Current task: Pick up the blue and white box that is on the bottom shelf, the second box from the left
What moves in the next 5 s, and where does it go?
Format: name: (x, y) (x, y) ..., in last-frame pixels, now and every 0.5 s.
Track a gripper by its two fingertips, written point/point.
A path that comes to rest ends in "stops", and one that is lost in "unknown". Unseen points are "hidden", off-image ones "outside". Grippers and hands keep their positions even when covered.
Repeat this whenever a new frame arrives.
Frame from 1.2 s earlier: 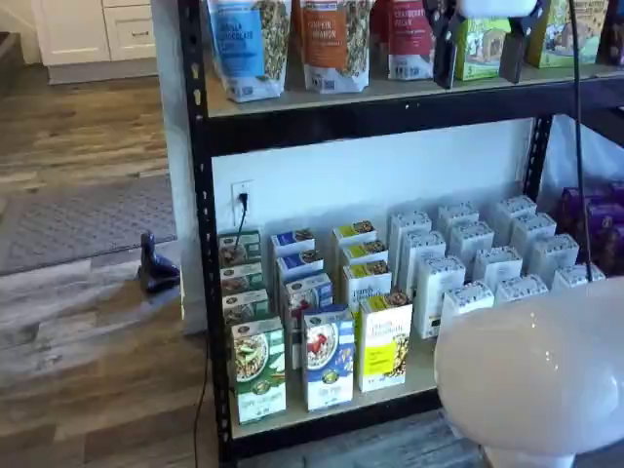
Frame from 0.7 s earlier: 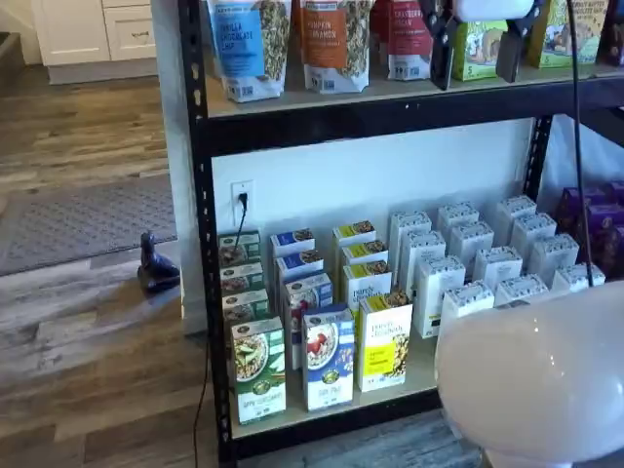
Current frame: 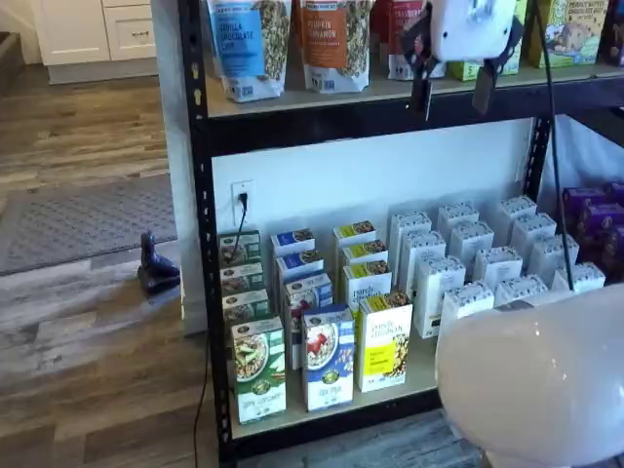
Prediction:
robot gripper: (421, 117)/(480, 112) (406, 169)/(462, 158) (388, 220)/(442, 209) (371, 251)/(422, 241) (352, 270)/(401, 261) (333, 290)/(379, 281) (330, 304)/(373, 294) (334, 317)/(375, 307) (337, 327)/(375, 316) (332, 325)/(370, 315) (326, 323)/(364, 312)

